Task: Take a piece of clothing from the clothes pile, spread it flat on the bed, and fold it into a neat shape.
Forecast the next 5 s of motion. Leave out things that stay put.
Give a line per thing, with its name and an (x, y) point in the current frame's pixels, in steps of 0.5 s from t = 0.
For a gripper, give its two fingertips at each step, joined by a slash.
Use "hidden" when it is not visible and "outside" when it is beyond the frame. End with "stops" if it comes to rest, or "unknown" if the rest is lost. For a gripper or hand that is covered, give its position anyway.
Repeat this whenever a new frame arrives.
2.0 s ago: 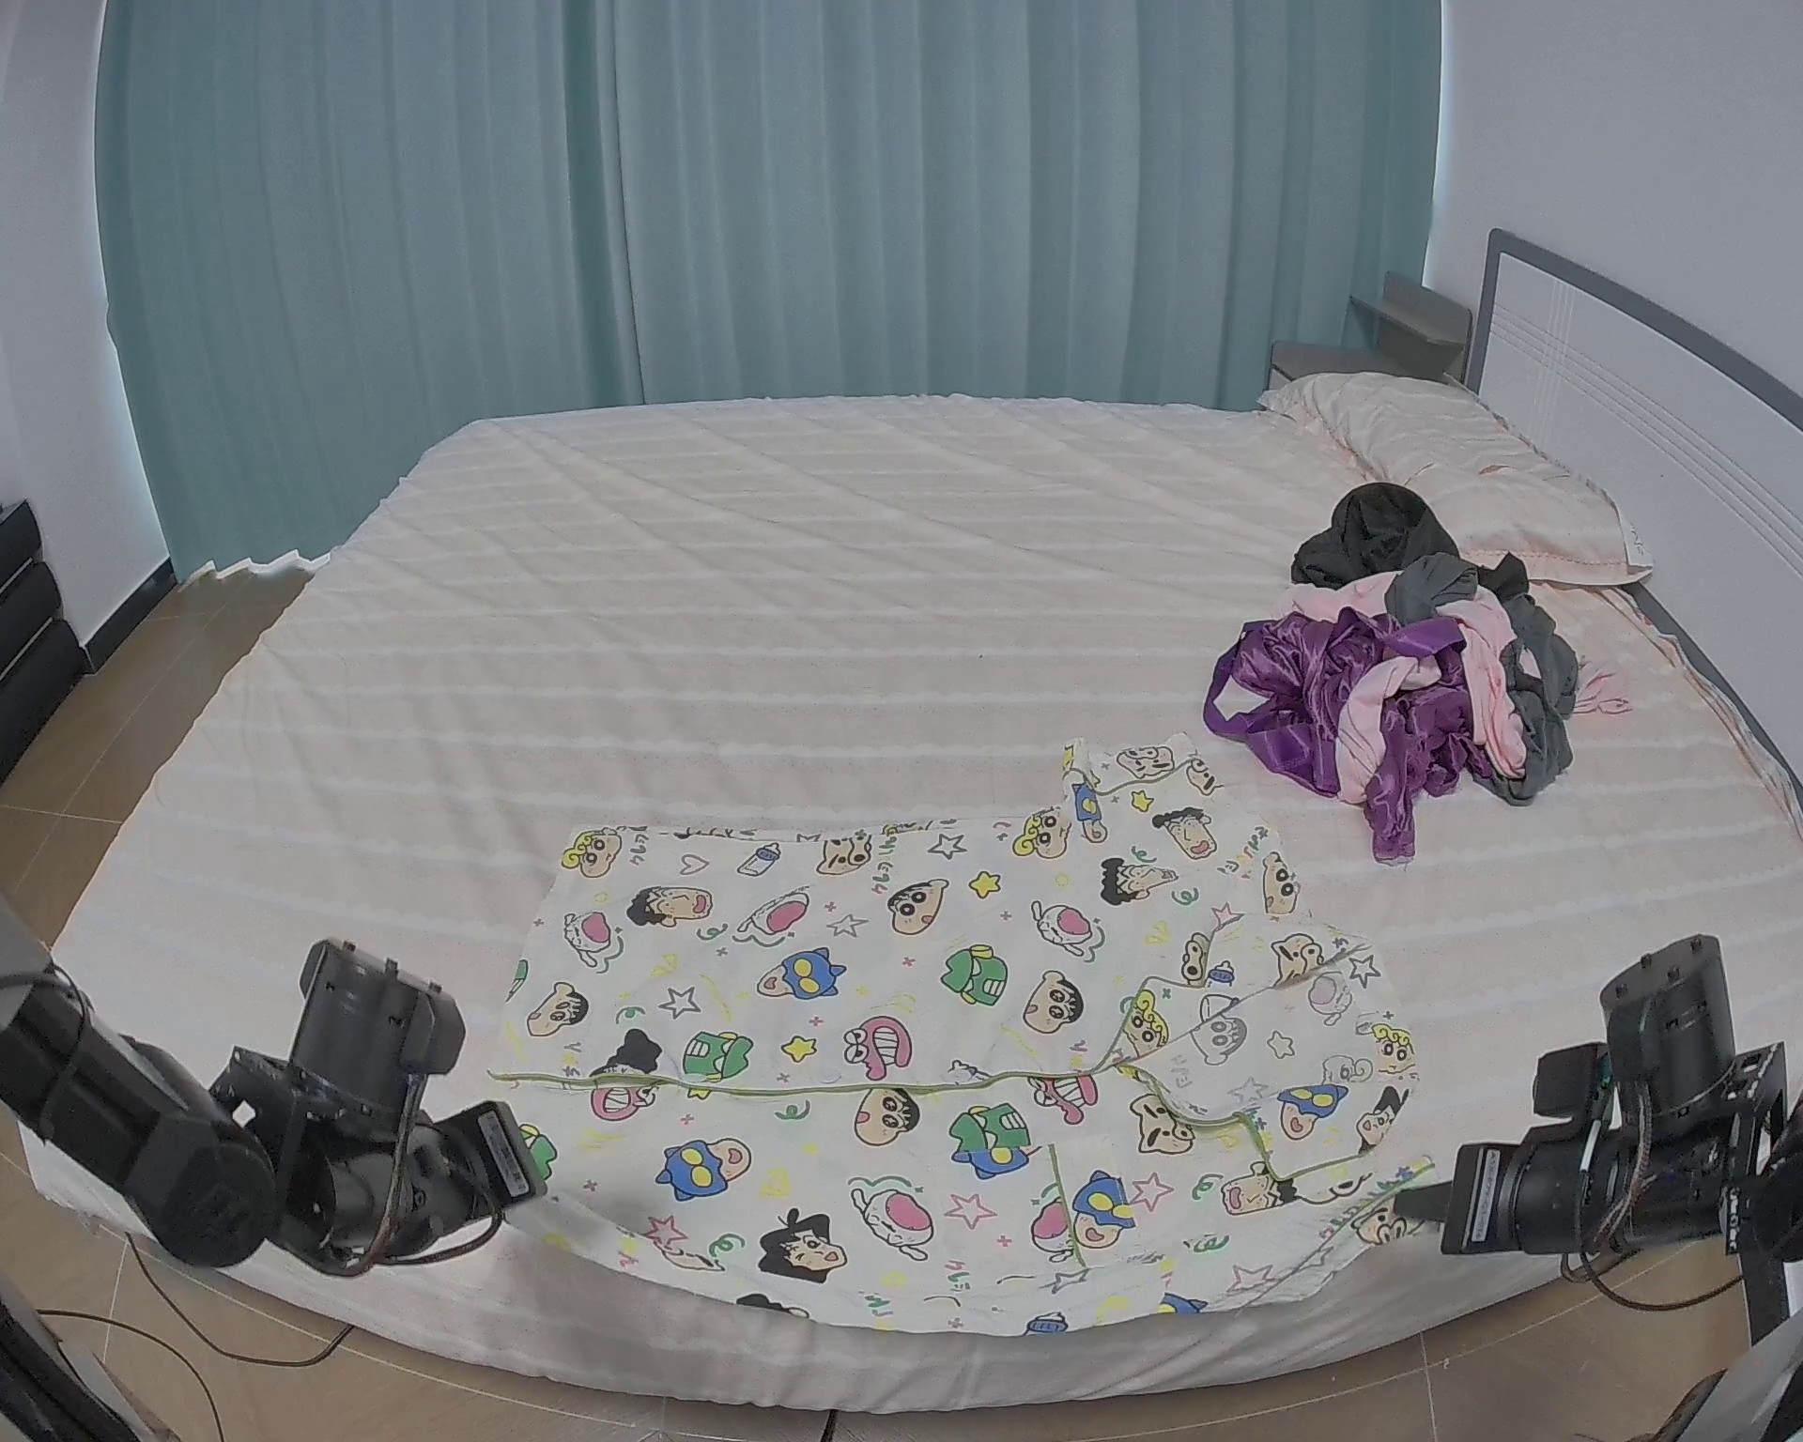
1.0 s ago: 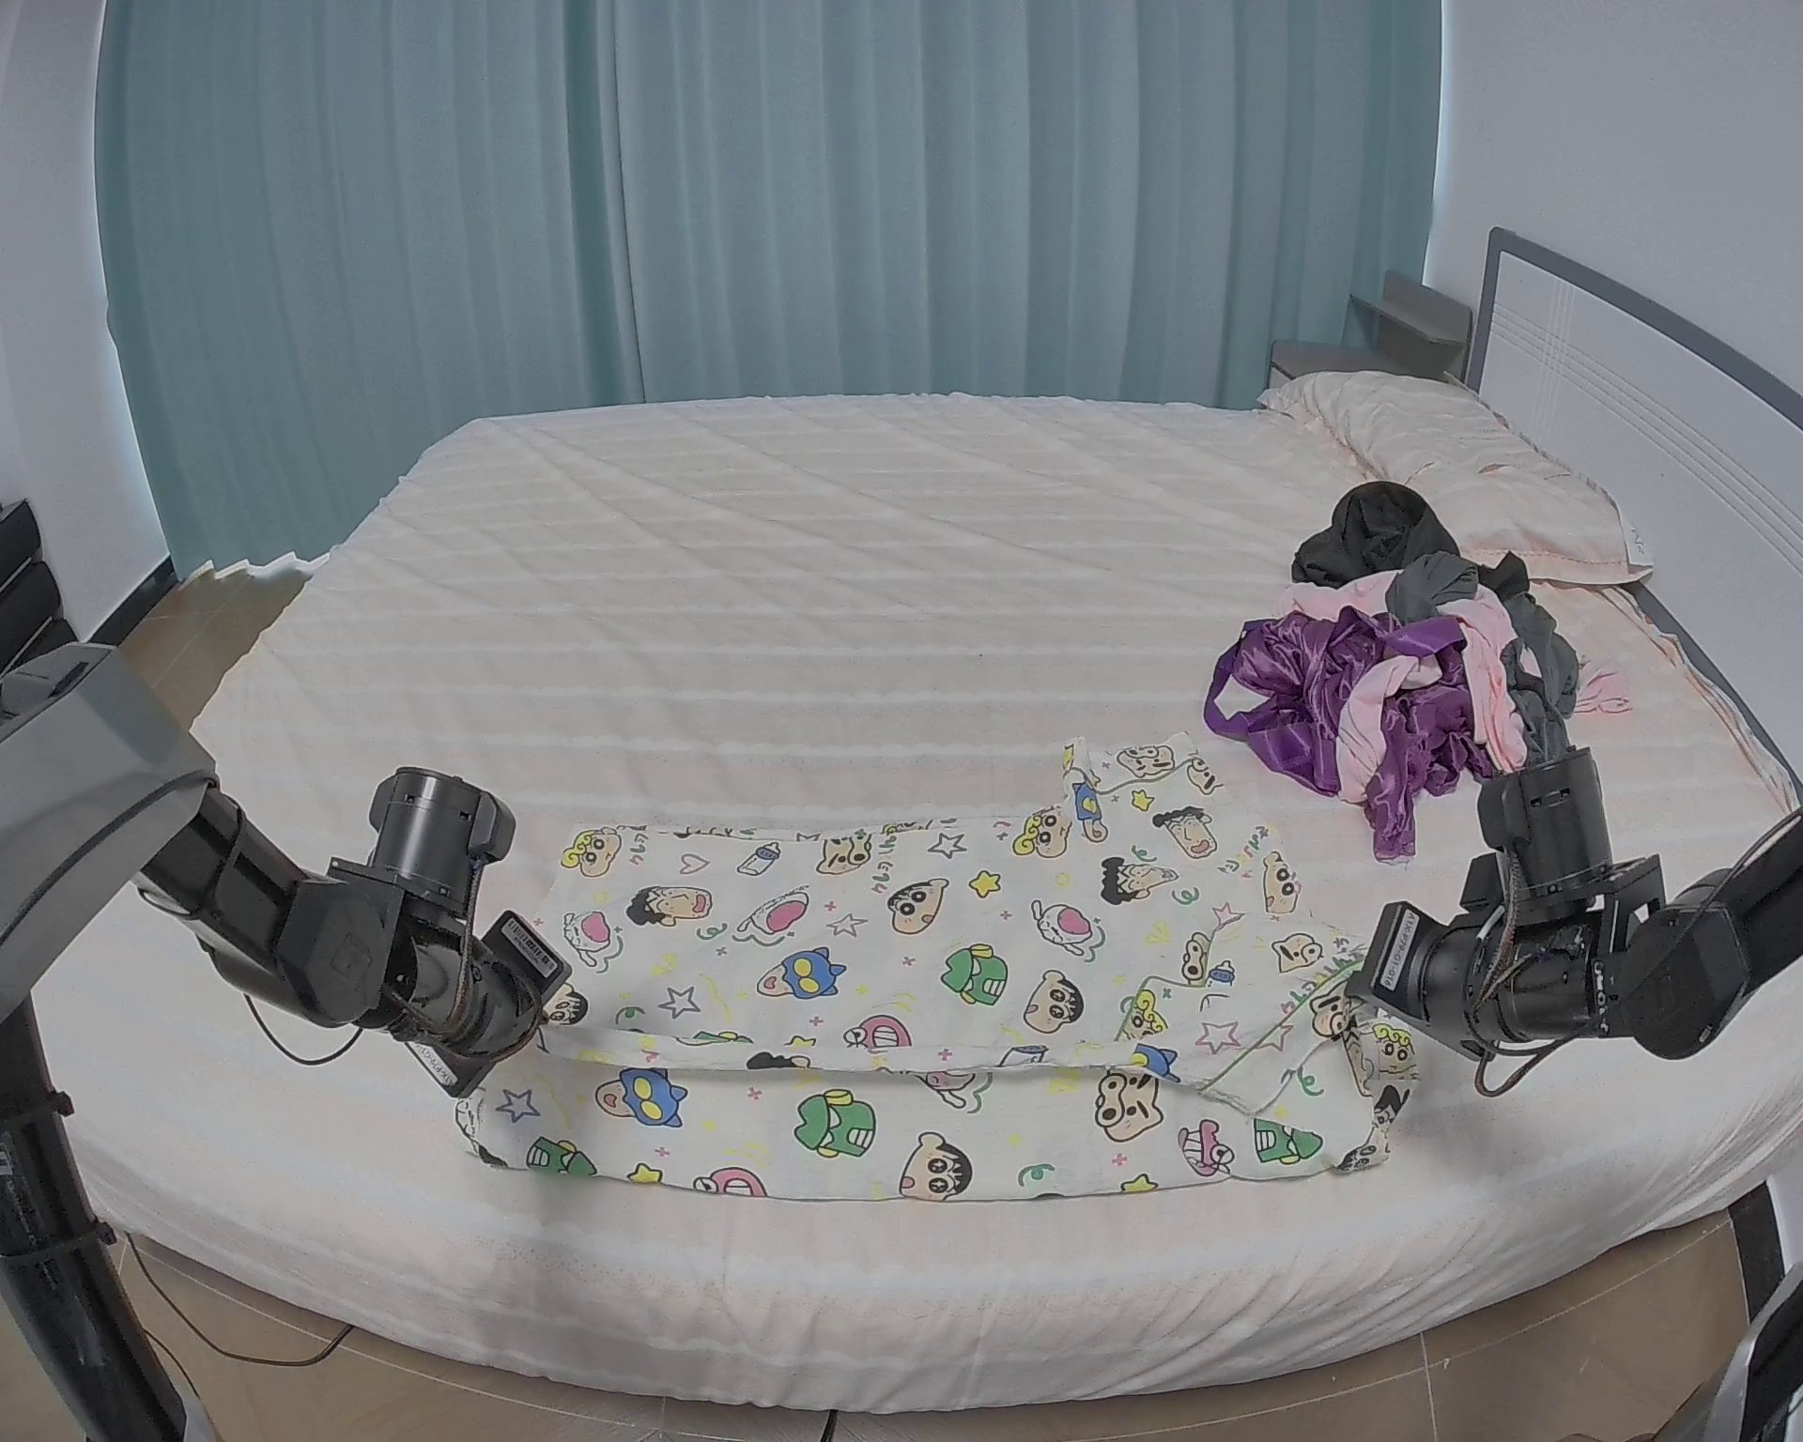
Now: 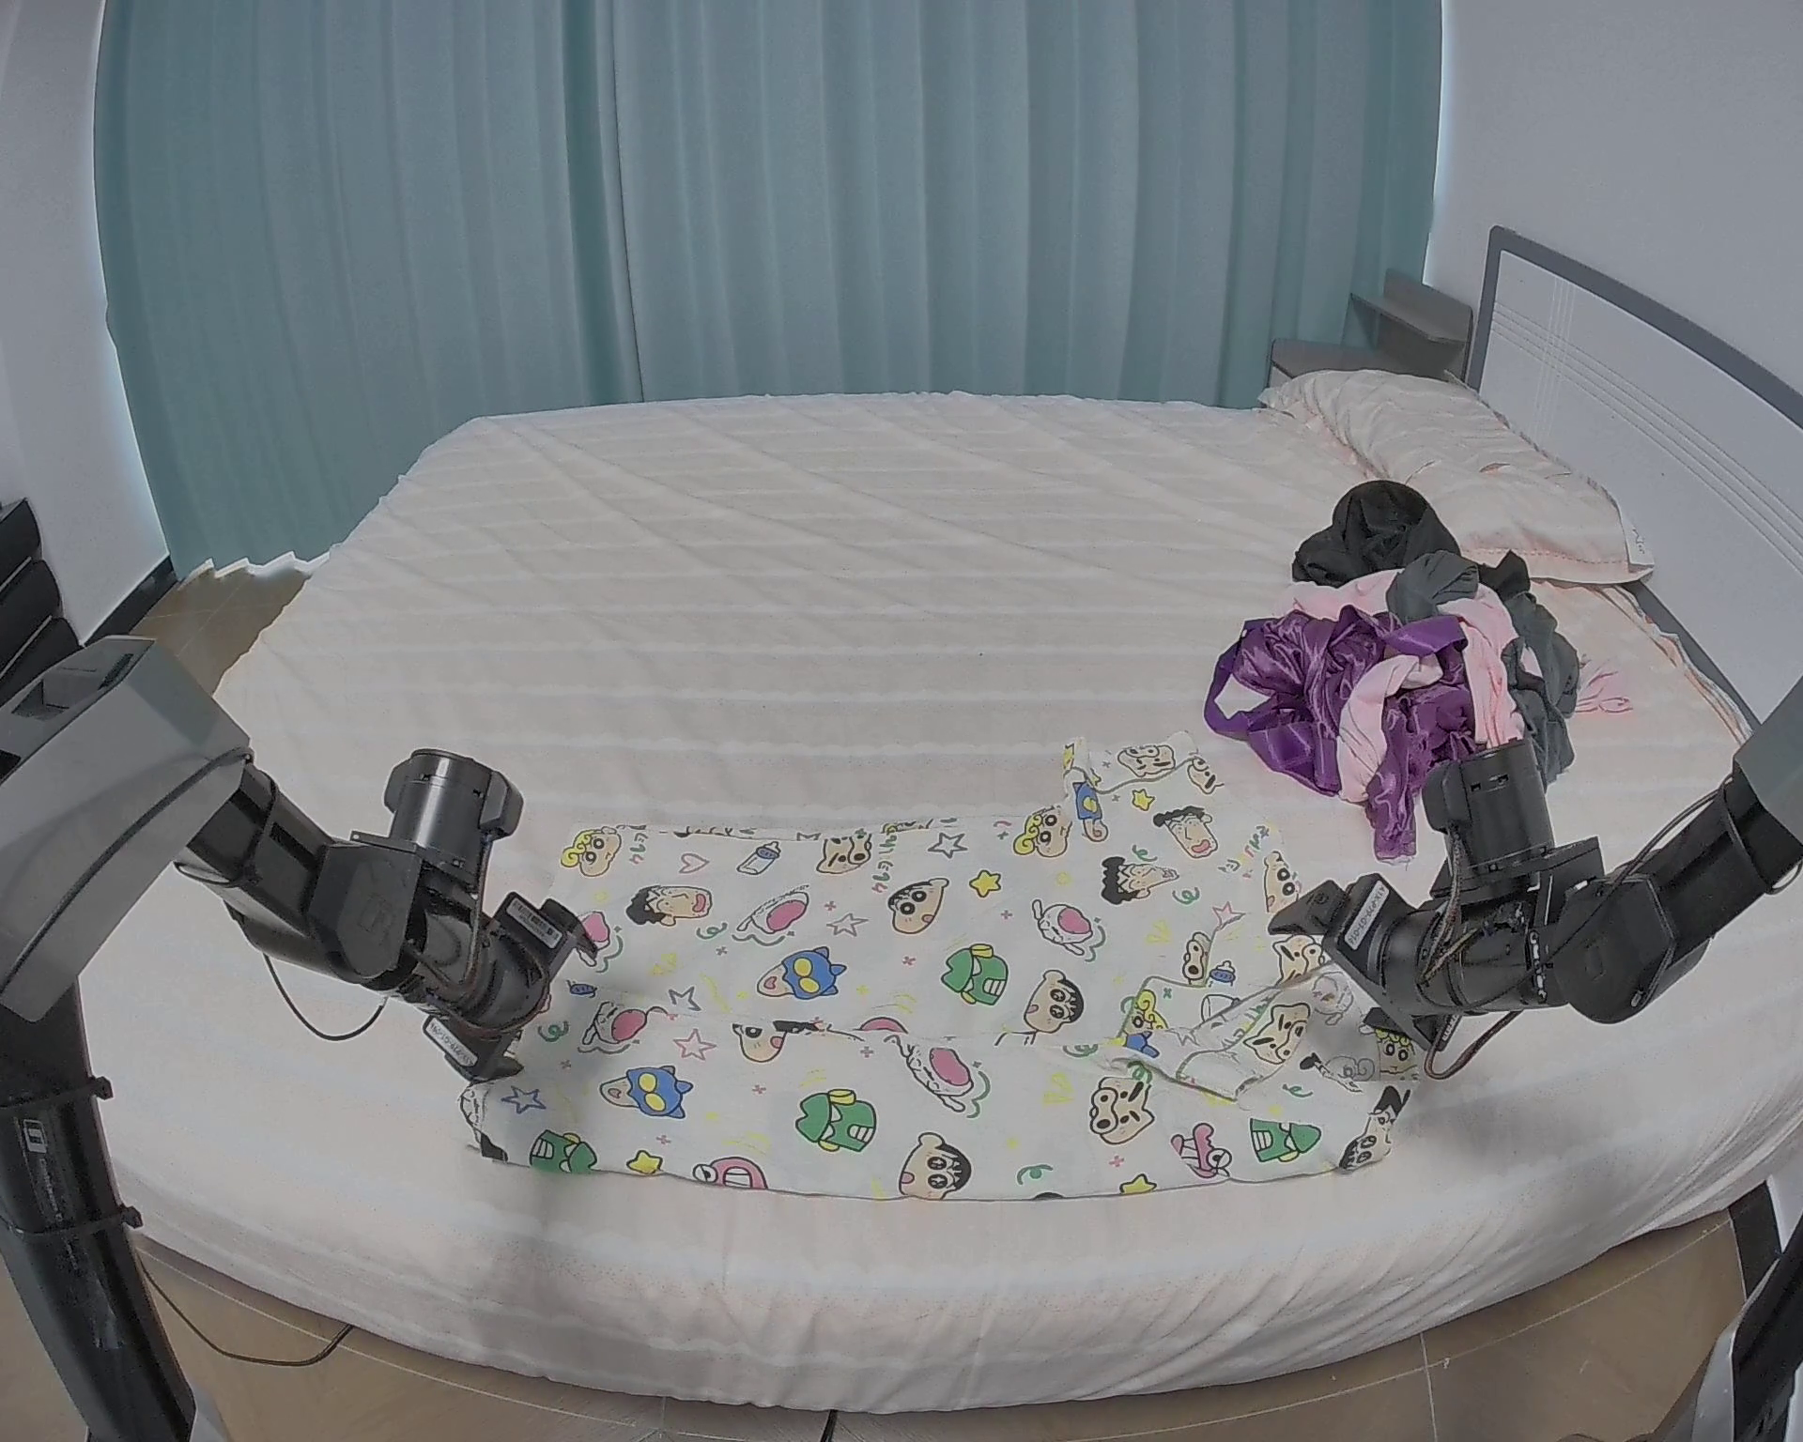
robot's left gripper: (519, 1060)/(588, 956) (479, 1117)/(551, 996) (476, 1129)/(542, 1003) (474, 1131)/(540, 1004) (477, 1132)/(542, 1003) (480, 1137)/(546, 1009) (482, 1142)/(547, 1014) (491, 1151)/(558, 1025) stops
robot's right gripper: (1278, 928)/(1368, 1014) (1251, 946)/(1335, 1047) (1234, 954)/(1323, 1044) (1284, 1022)/(1289, 1026) (1314, 1008)/(1320, 1013) (1339, 1027)/(1345, 1032) (1350, 1108)/(1356, 1111) (1289, 1038)/(1400, 1113) (1291, 1008)/(1381, 1098) (1292, 1007)/(1375, 1093) (1340, 1056)/(1344, 1060)

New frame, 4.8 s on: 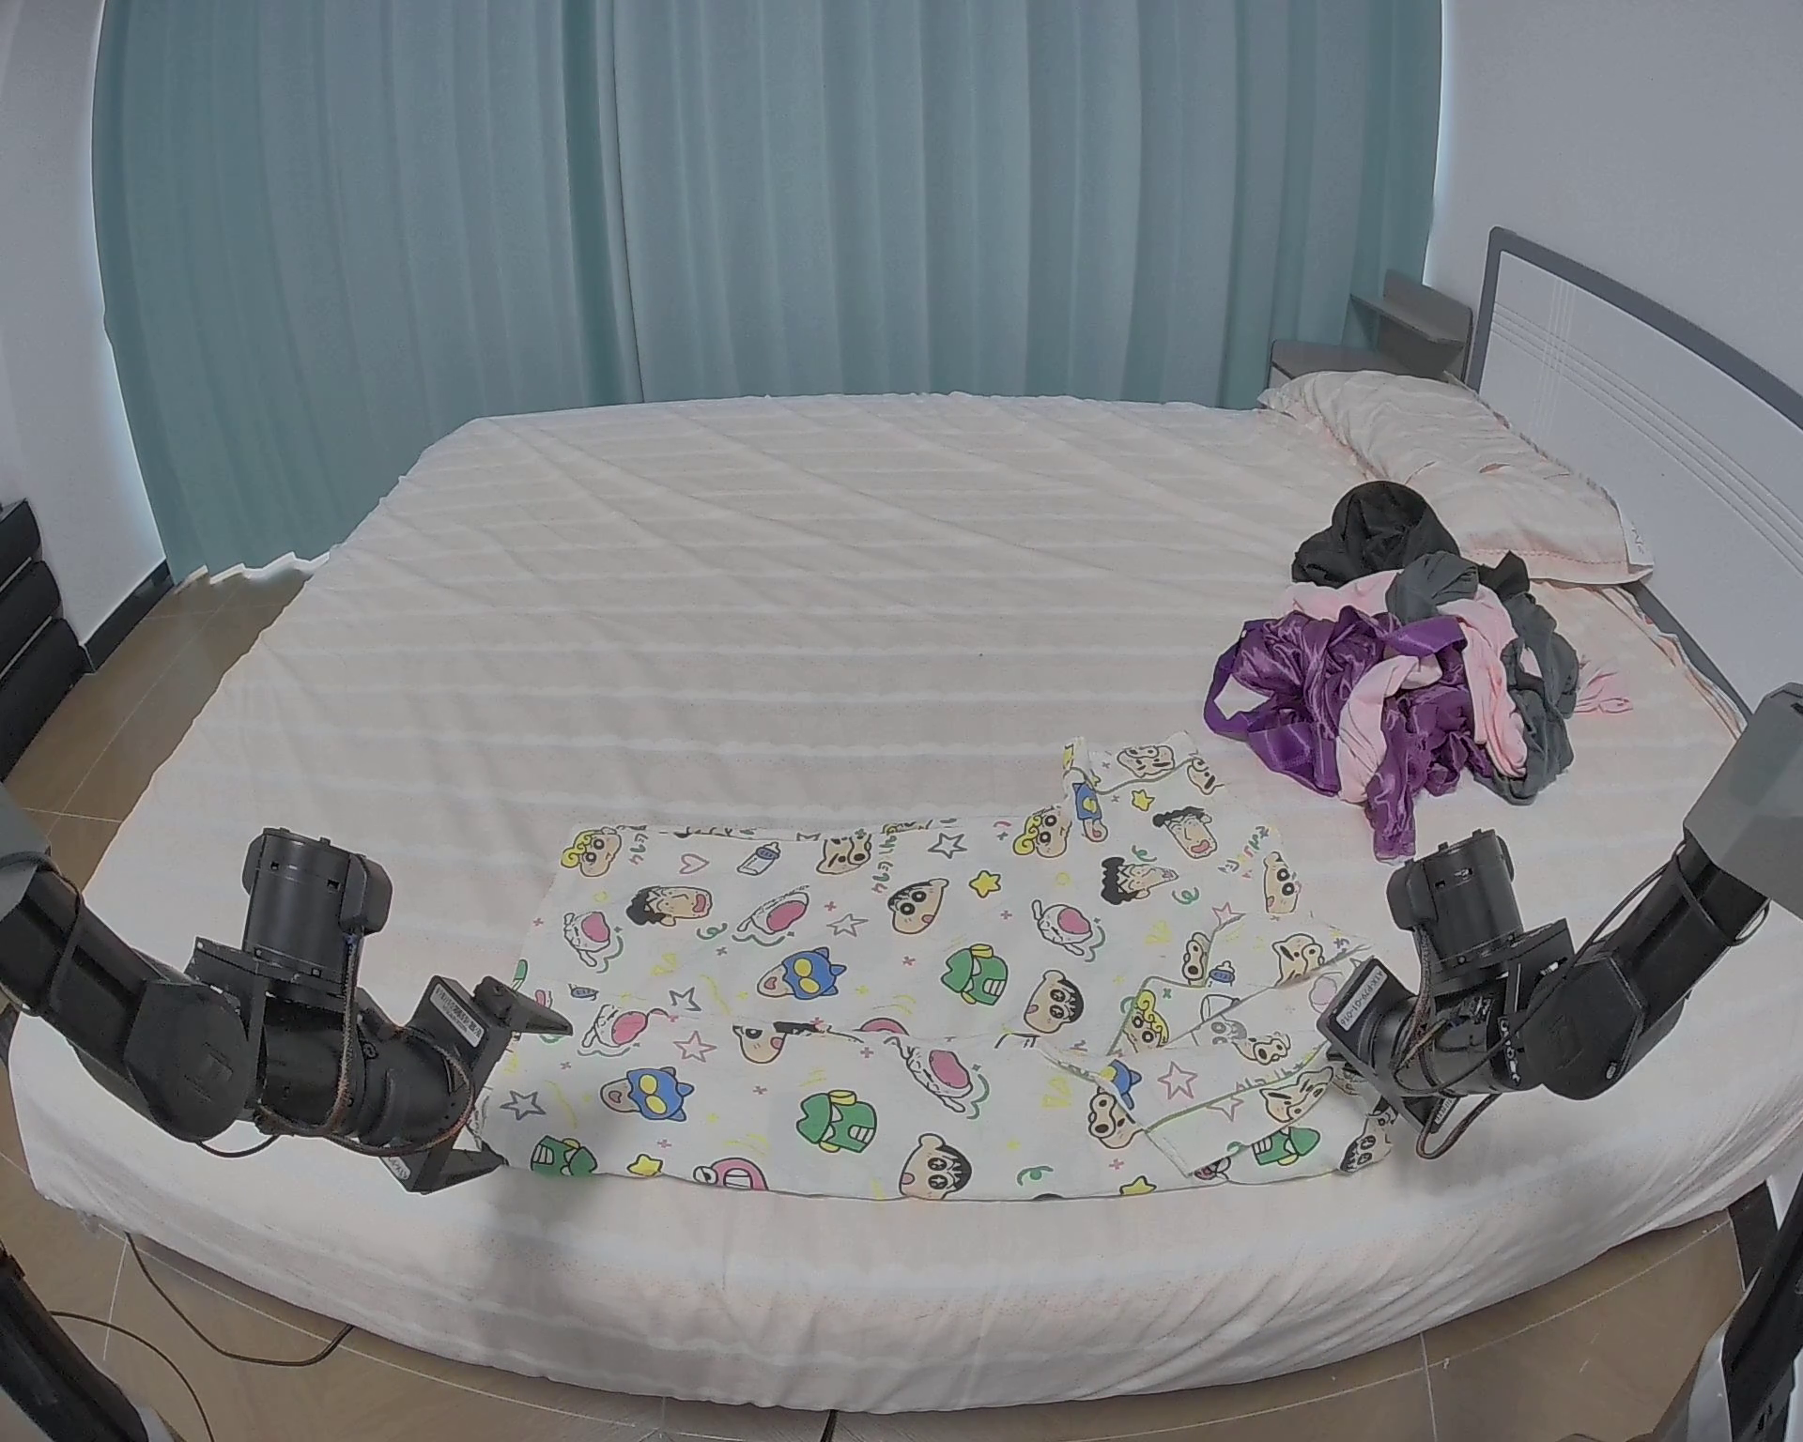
robot's left gripper: (498, 1157)/(567, 1032) (498, 1157)/(567, 1032) (498, 1161)/(567, 1036) (498, 1162)/(567, 1037) (504, 1164)/(575, 1040) (505, 1163)/(577, 1039) (505, 1163)/(577, 1039) (505, 1163)/(577, 1039) (503, 1162)/(575, 1039) (433, 1104)/(533, 1026) (437, 1106)/(547, 1071)
robot's right gripper: (1334, 1049)/(1343, 1057) (1350, 1058)/(1355, 1062) (1363, 1111)/(1368, 1114) (1345, 1158)/(1378, 1176) (1211, 1081)/(1336, 1145) (999, 1069)/(1137, 1125) (940, 1081)/(1077, 1133) (940, 1045)/(1074, 1094) (949, 1014)/(1083, 1062) (1002, 1048)/(1150, 1077) (1190, 1113)/(1330, 1135)

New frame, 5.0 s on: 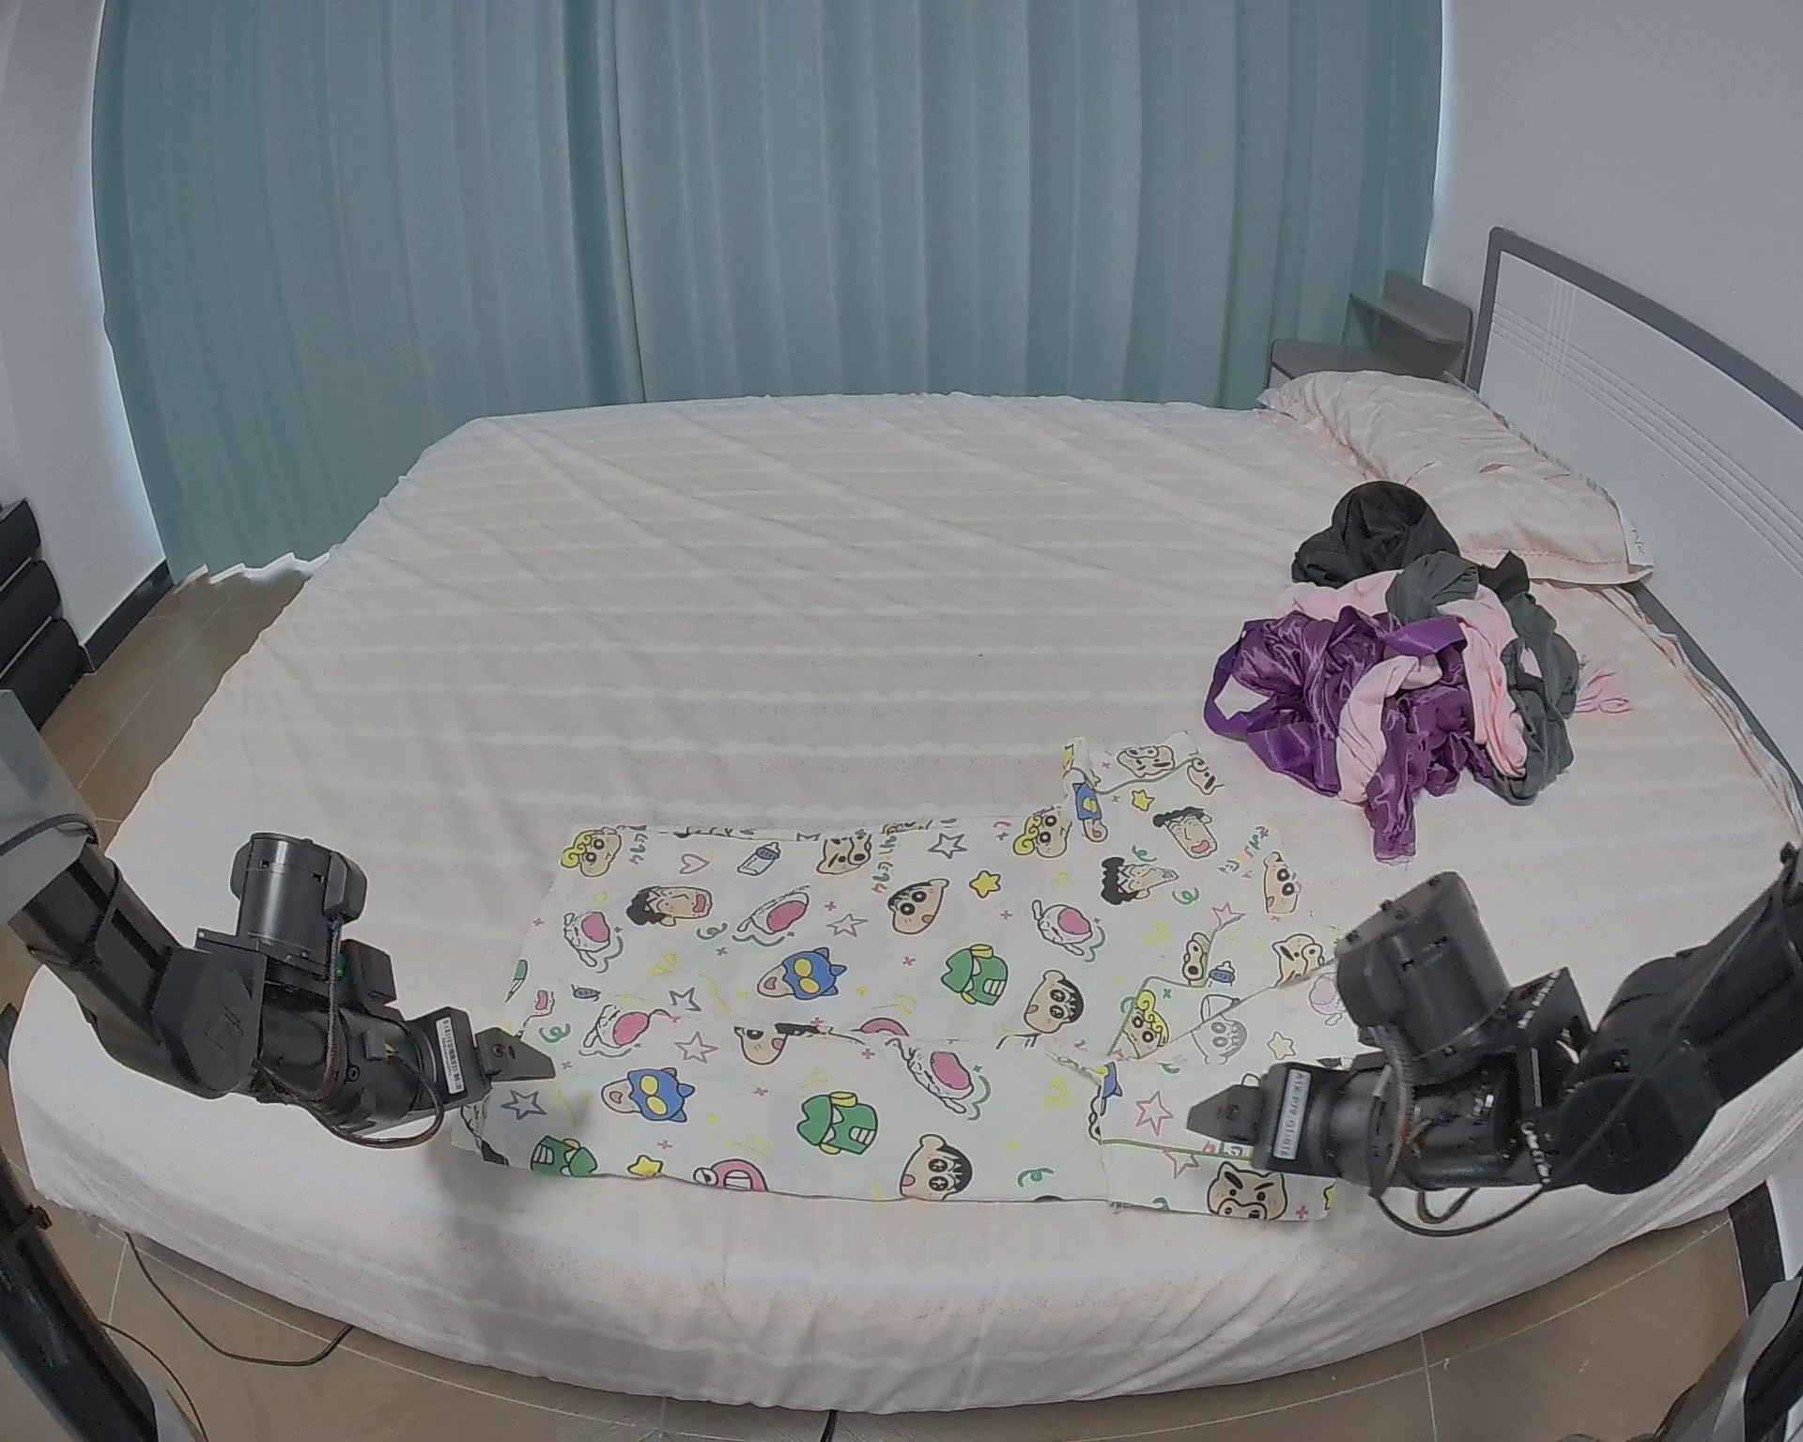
white cartoon-print shirt: (966, 1000) (966, 1000) (966, 1000) (965, 1000) (961, 1003) (961, 1012) (961, 1061) (963, 1127) (945, 1147) (915, 1152) (913, 1157)
robot's left gripper: (437, 1106)/(547, 1071) (464, 1117)/(573, 1096) (472, 1122)/(563, 1104) (493, 1153)/(498, 1153) (468, 1184)/(502, 1179) (417, 1174)/(527, 1146) (401, 1151)/(503, 1093) (400, 1149)/(501, 1089) (413, 1162)/(515, 1101) (416, 1162)/(518, 1102) (405, 1118)/(510, 1058)
robot's right gripper: (1190, 1113)/(1330, 1135) (1327, 1143)/(1453, 1171) (1327, 1145)/(1453, 1172) (1324, 1147)/(1449, 1174) (1322, 1156)/(1446, 1181) (1322, 1136)/(1444, 1167) (1325, 1130)/(1438, 1162) (1327, 1159)/(1440, 1186) stops

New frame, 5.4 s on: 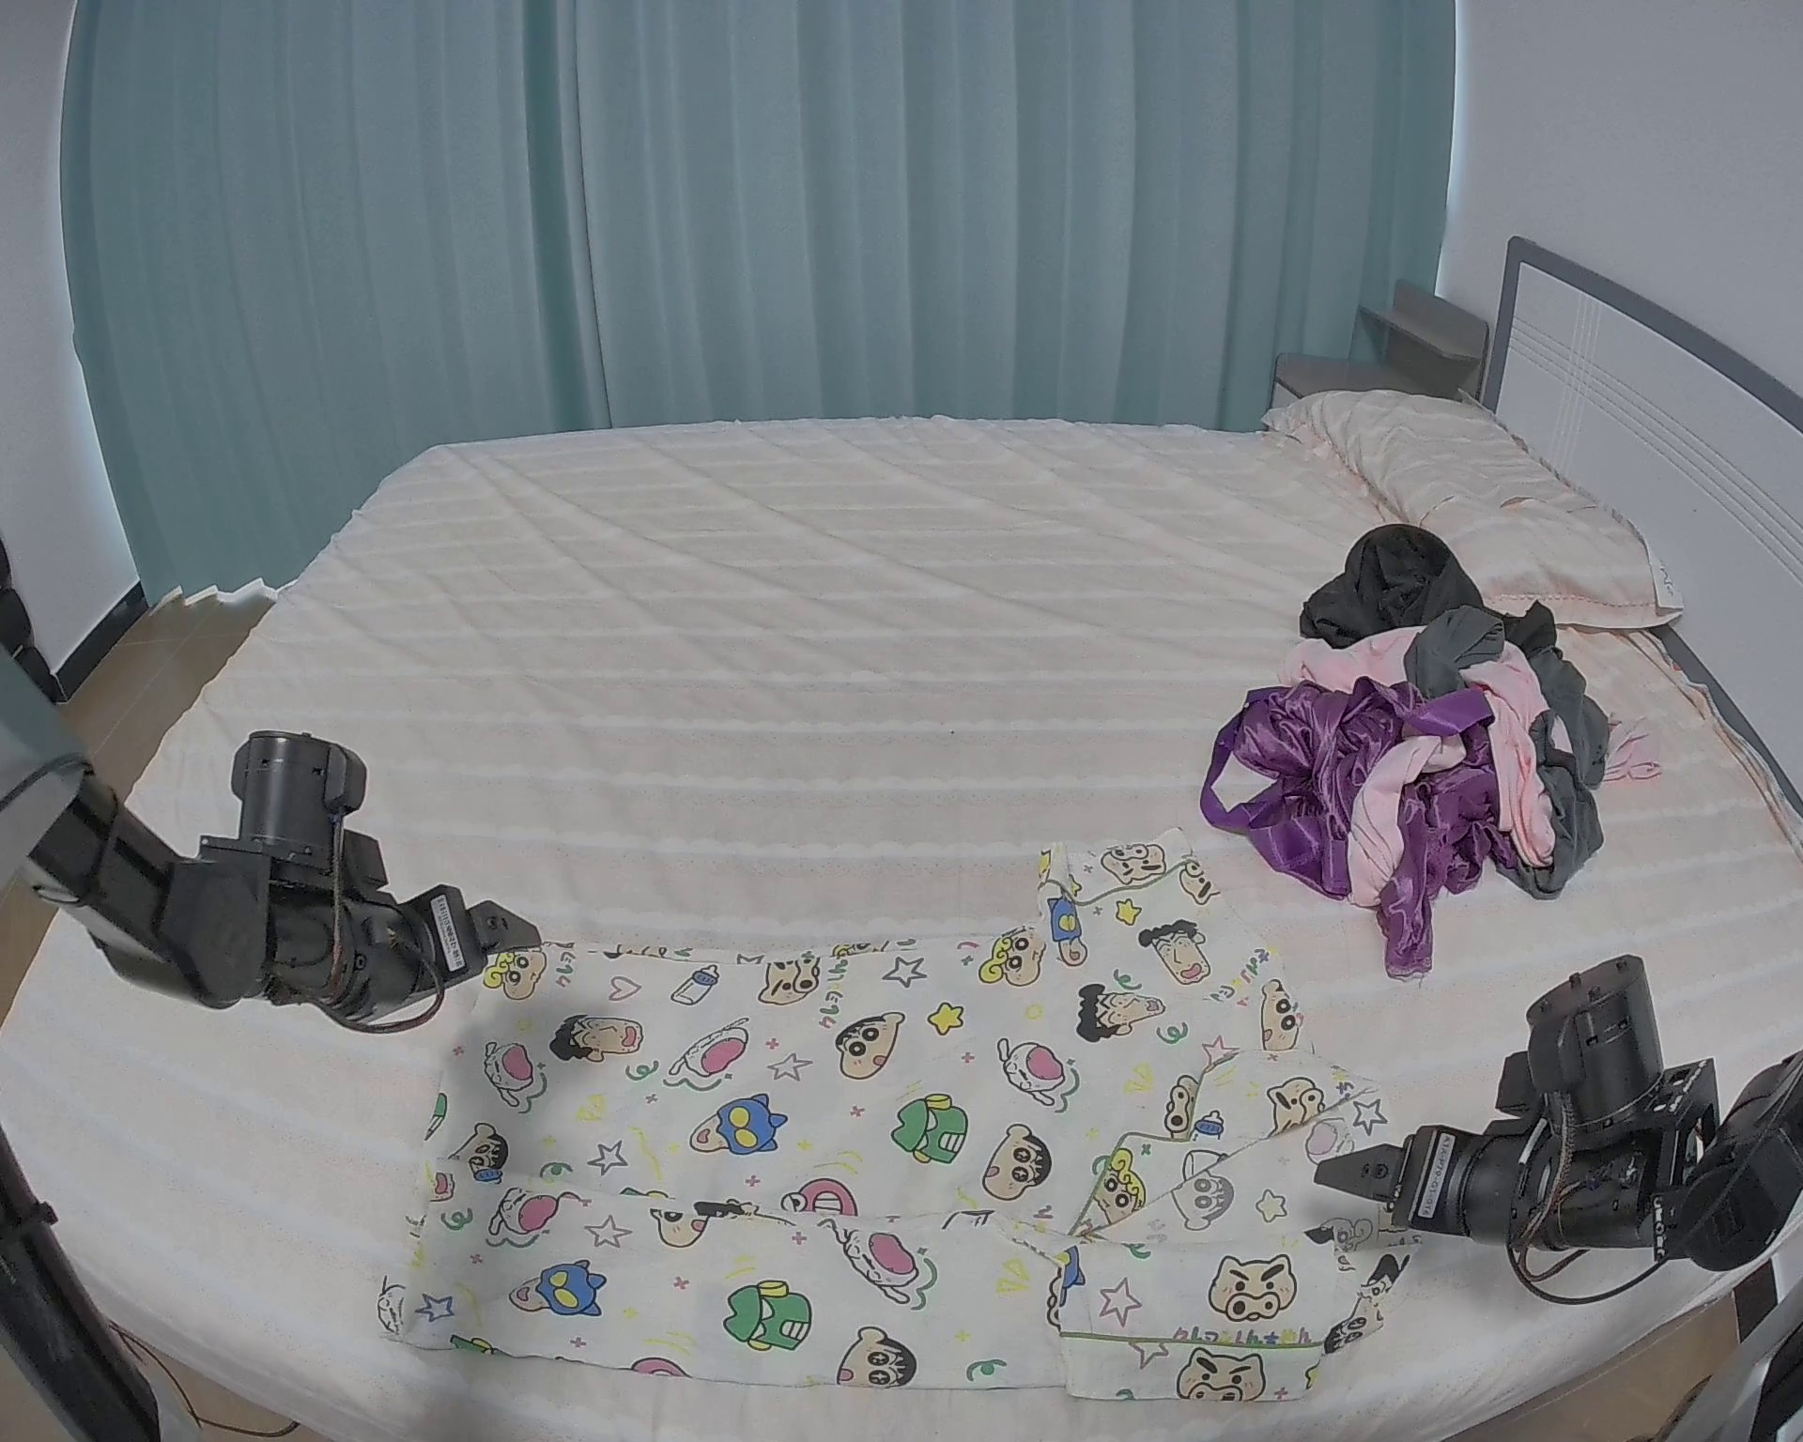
robot's left gripper: (424, 992)/(531, 945) (474, 971)/(576, 938) (538, 971)/(547, 968) (522, 942)/(527, 941) (516, 908)/(521, 906) (518, 915)/(523, 913) (517, 916)/(522, 914) (516, 886)/(520, 884) (514, 889)/(519, 887) (501, 885)/(505, 883) (482, 905)/(487, 903)
robot's right gripper: (1324, 1169)/(1437, 1194) (1314, 1182)/(1429, 1203) (1303, 1158)/(1418, 1183) (1216, 932)/(1330, 980) (1171, 903)/(1277, 941) (1111, 908)/(1214, 937) (1166, 925)/(1170, 926) (1183, 868)/(1187, 870) (1190, 874)/(1194, 877) (1213, 870)/(1218, 872) (1219, 892)/(1223, 894)

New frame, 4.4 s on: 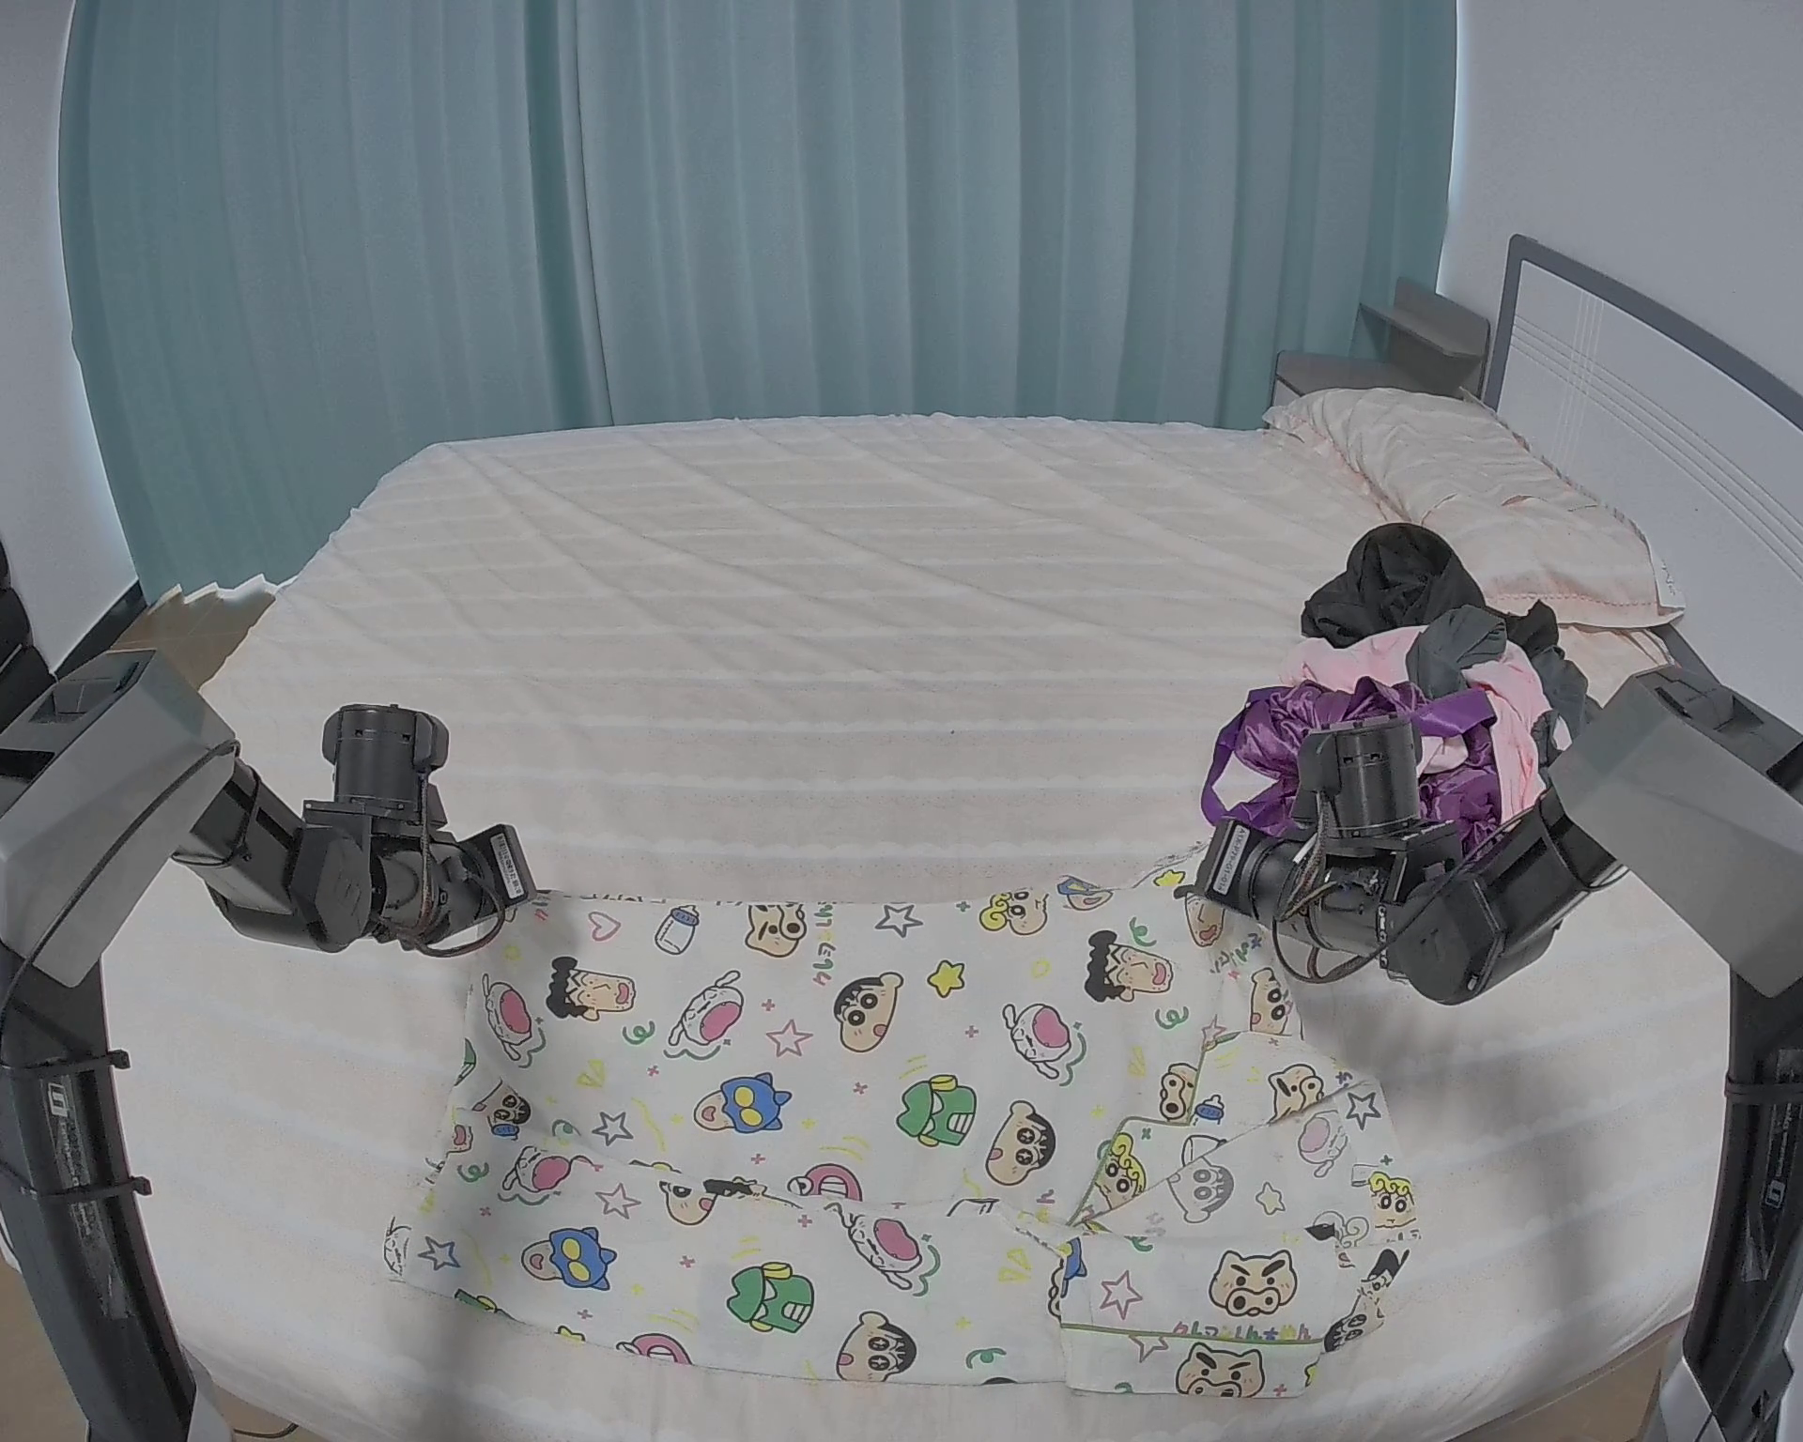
white cartoon-print shirt: (910, 1138) (908, 1165) (906, 1192) (904, 1219) stops
robot's left gripper: (505, 892)/(509, 890) (485, 899)/(490, 897) (472, 939)/(477, 938) (466, 1048)/(471, 1048) (470, 1106)/(476, 1105) (412, 1115)/(523, 1099) (394, 1120)/(493, 1070) (407, 1115)/(499, 1047) (417, 1135)/(509, 1069) stops
robot's right gripper: (1210, 868)/(1214, 870) (1215, 883)/(1220, 885) (1225, 975)/(1230, 976) (1233, 1139)/(1239, 1139) (1204, 1205)/(1266, 1211) (1231, 1162)/(1332, 1189) (1251, 1130)/(1350, 1155) (1244, 1086)/(1347, 1102) (1185, 1082)/(1296, 1095) (1252, 1088)/(1258, 1089) (1271, 1060)/(1280, 1061)

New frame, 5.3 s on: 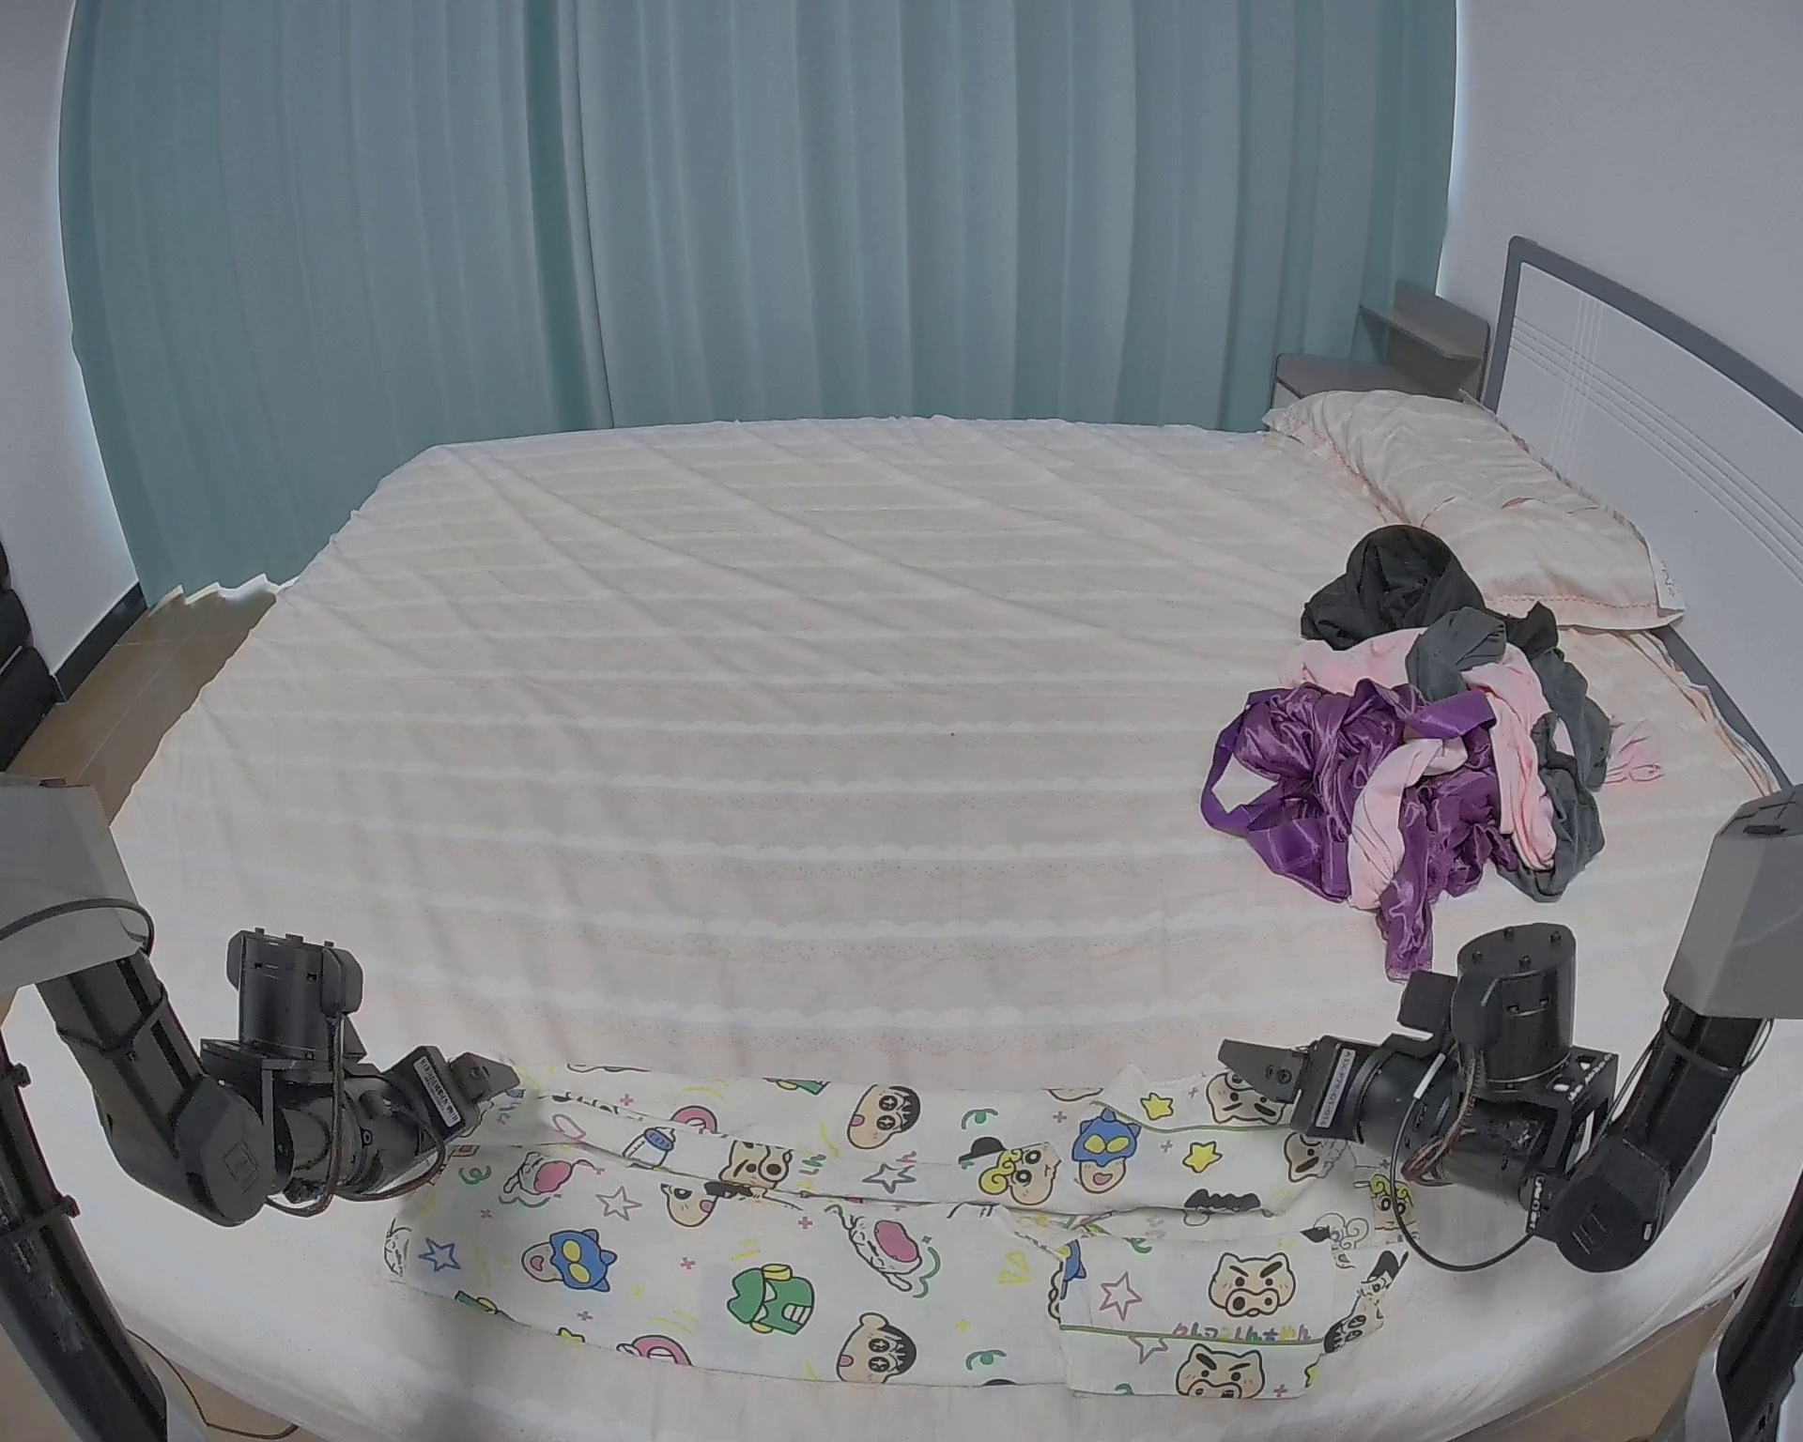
robot's right gripper: (1230, 1047)/(1333, 1065) (1167, 961)/(1284, 981) (1044, 1077)/(1169, 1060) (1074, 1083)/(1114, 1076) (1082, 1062)/(1089, 1061) (1021, 1044)/(1150, 1028) (1212, 1122)/(1335, 1128) (1223, 1144)/(1335, 1160) (1221, 1139)/(1294, 1154) (1284, 1158)/(1289, 1159) (1272, 1184)/(1334, 1198)

